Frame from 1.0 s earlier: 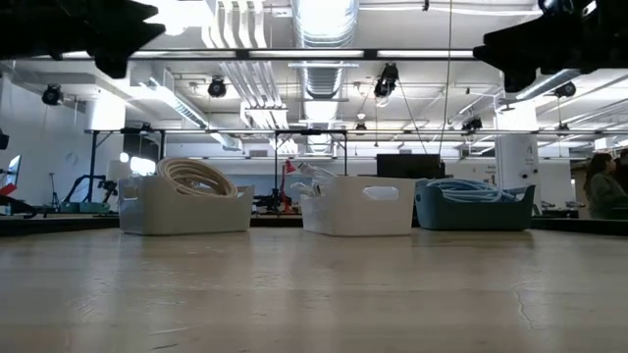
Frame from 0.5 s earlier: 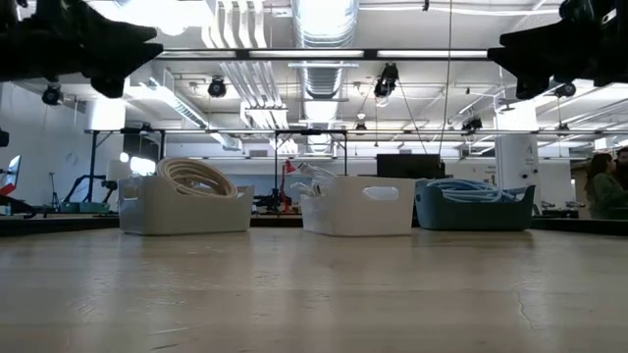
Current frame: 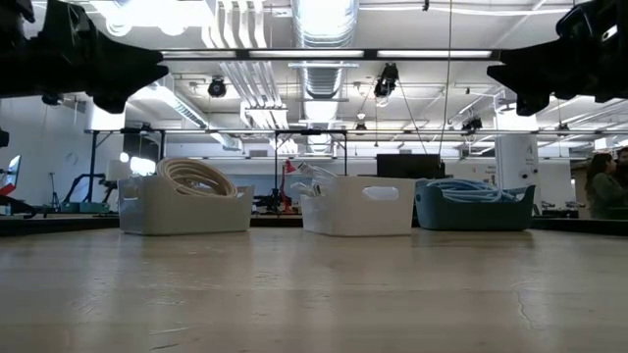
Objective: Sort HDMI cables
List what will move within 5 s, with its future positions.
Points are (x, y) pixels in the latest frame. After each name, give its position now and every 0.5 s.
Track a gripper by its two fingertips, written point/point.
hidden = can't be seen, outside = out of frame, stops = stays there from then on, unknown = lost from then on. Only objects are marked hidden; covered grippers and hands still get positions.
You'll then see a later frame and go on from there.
robot's left gripper: (165, 74)/(162, 64) (166, 85)/(163, 75) stops
robot's right gripper: (498, 60)/(488, 71) (495, 74)/(486, 82) stops

